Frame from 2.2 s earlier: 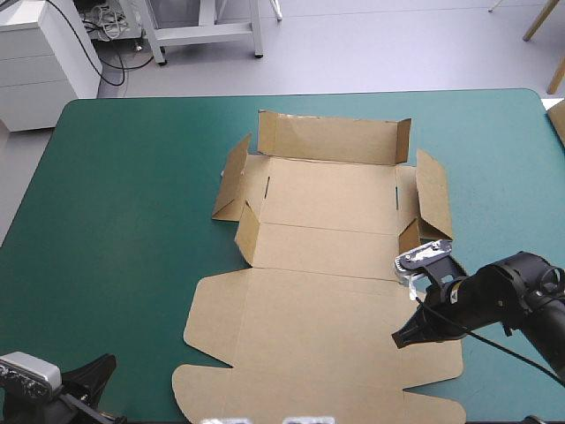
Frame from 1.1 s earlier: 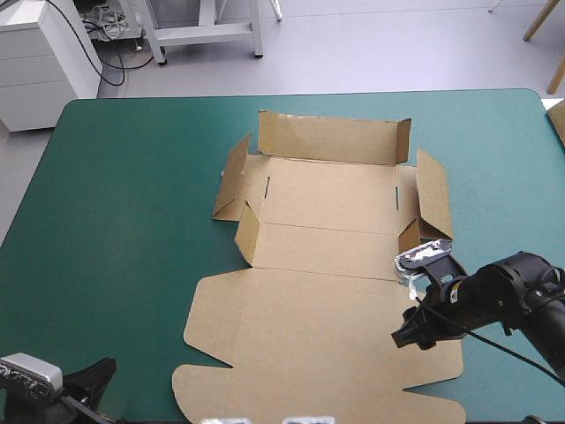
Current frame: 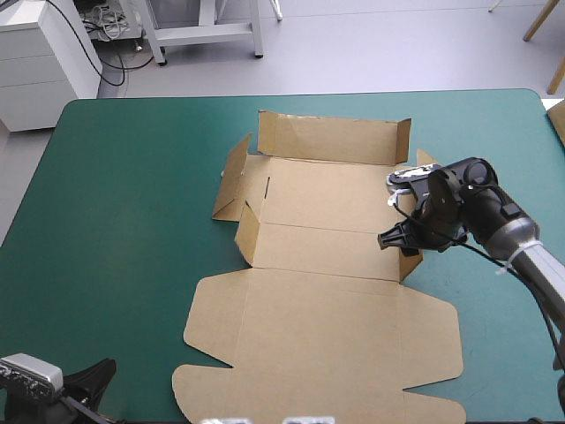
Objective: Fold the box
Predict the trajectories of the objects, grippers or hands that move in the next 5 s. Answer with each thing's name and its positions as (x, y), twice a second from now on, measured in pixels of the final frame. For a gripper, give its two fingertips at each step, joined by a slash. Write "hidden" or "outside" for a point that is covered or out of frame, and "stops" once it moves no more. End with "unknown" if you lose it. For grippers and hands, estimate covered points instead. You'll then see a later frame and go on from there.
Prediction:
brown cardboard box: (327, 278) (327, 278) (330, 279) (348, 275) (325, 280) (296, 297) (277, 311) (290, 308) (292, 304) stops
right gripper: (405, 252)/(427, 246) (400, 252)/(426, 248) (405, 255)/(416, 252) (411, 229)/(419, 225) (373, 213)/(380, 208) (326, 226)/(330, 220) (291, 240)/(292, 233) (295, 237)/(295, 229) (292, 234)/(292, 225) (286, 225)/(287, 207) (316, 212)/(321, 182)

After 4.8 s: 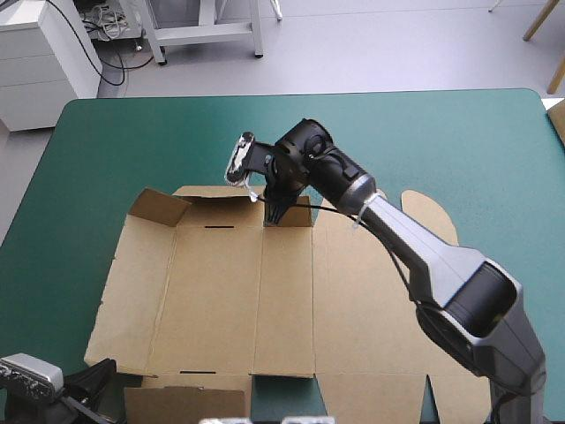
left gripper: (113, 360)/(152, 422) (113, 360)/(152, 422) (113, 360)/(152, 422) (113, 360)/(152, 422) (112, 359)/(150, 410) (110, 358)/(147, 386) (117, 339)/(153, 355) (136, 297)/(164, 306) (146, 257)/(158, 263) (133, 252)/(138, 258) (130, 287)/(113, 292)
right gripper: (278, 212)/(282, 186) (369, 212)/(375, 177) (393, 281)/(407, 283) (410, 324)/(425, 358) (416, 334)/(429, 380) stops

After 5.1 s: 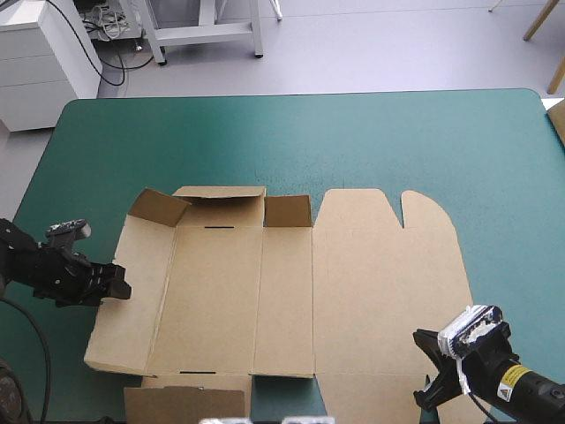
brown cardboard box: (292, 302) (292, 302) (286, 292) (287, 280) (298, 293) (298, 295) (297, 298) stops
left gripper: (129, 292)/(109, 298) (140, 315)/(125, 318) (145, 270)/(138, 270) (186, 190)/(183, 187) (233, 183)/(232, 177) (240, 192)/(240, 185) (246, 201)/(247, 193) (250, 207)/(253, 199) stops
right gripper: (415, 334)/(429, 379) (418, 331)/(430, 377) (418, 330)/(430, 376) (417, 331)/(430, 376) (417, 331)/(432, 369) (418, 329)/(437, 348) (419, 328)/(442, 327) (418, 307)/(443, 294) (412, 250)/(435, 240) (406, 193)/(427, 186) (398, 172)/(416, 167)

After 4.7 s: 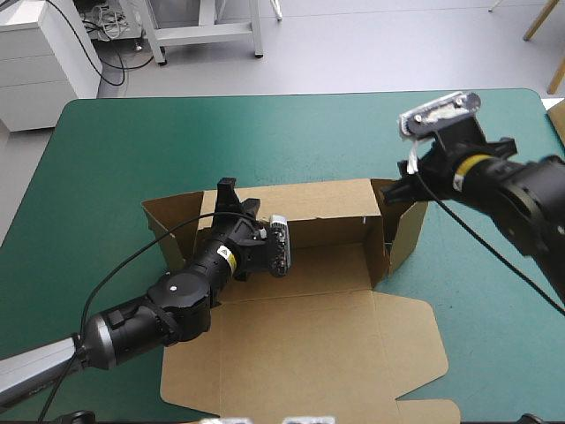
brown cardboard box: (297, 300) (297, 301) (297, 301) (296, 300) (295, 299) (295, 299) (297, 298) (297, 298) (297, 298) (303, 296) (319, 293)
left gripper: (252, 207)/(255, 200) (252, 207)/(255, 200) (252, 207)/(254, 200) (252, 205)/(255, 198) (253, 204)/(256, 196) (253, 203)/(256, 196) (254, 204)/(257, 195) (265, 217)/(267, 199) (276, 229)/(277, 203) (267, 229)/(269, 199) (224, 209)/(229, 180)
right gripper: (403, 168)/(424, 163) (394, 175)/(410, 171) (385, 182)/(397, 179) (384, 203)/(395, 205) (382, 227)/(391, 232) (364, 246)/(377, 243) (357, 240)/(375, 236) (359, 237)/(374, 234) (361, 235)/(374, 232) (365, 227)/(375, 225) (371, 212)/(381, 209)

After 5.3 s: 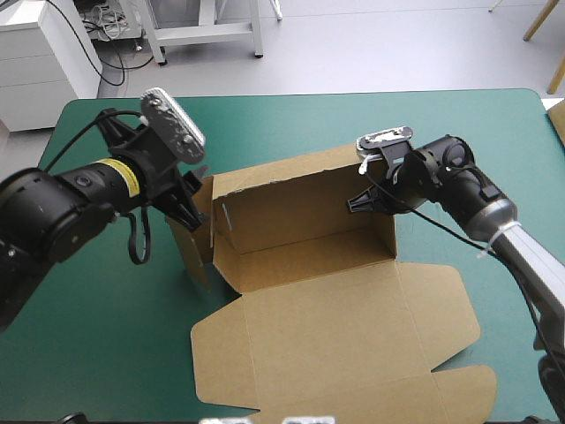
brown cardboard box: (329, 291) (329, 279) (326, 270) (326, 274) (324, 276) (324, 276) (327, 272) (334, 260) (341, 249) (345, 237) (347, 231)
left gripper: (199, 196)/(206, 169) (148, 245)/(154, 273) (116, 328)/(136, 382) (109, 355)/(143, 422) (109, 355)/(146, 422) (109, 355)/(146, 422) (110, 355)/(146, 422) (110, 355)/(146, 422) (110, 355)/(146, 422) (107, 352)/(144, 391) (101, 333)/(138, 344)
right gripper: (374, 202)/(384, 200) (378, 181)/(387, 178) (374, 178)/(384, 176) (374, 176)/(390, 172) (378, 162)/(403, 157) (377, 169)/(401, 163) (372, 177)/(396, 170) (384, 166)/(402, 161) (396, 155)/(408, 151) (408, 146)/(418, 143) (415, 142)/(425, 139)

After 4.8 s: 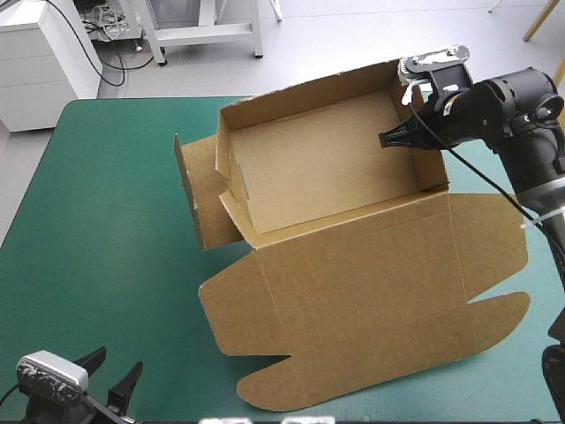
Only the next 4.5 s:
brown cardboard box: (347, 231) (347, 231) (345, 231) (339, 232) (338, 232) (345, 236) (348, 244) (351, 247) (342, 252) (322, 254)
left gripper: (105, 349)/(141, 363) (97, 318)/(135, 324) (108, 278)/(142, 279) (158, 234)/(174, 240) (203, 197)/(204, 205) (219, 194)/(220, 202) (225, 189)/(226, 196) (223, 186)/(224, 192) (221, 182)/(222, 189) (221, 188)/(216, 195)
right gripper: (415, 142)/(425, 139) (415, 142)/(425, 139) (414, 142)/(424, 139) (411, 142)/(421, 139) (411, 142)/(421, 138) (409, 144)/(419, 140) (405, 149)/(414, 145) (402, 151)/(412, 147) (386, 153)/(396, 150) (367, 154)/(376, 150)

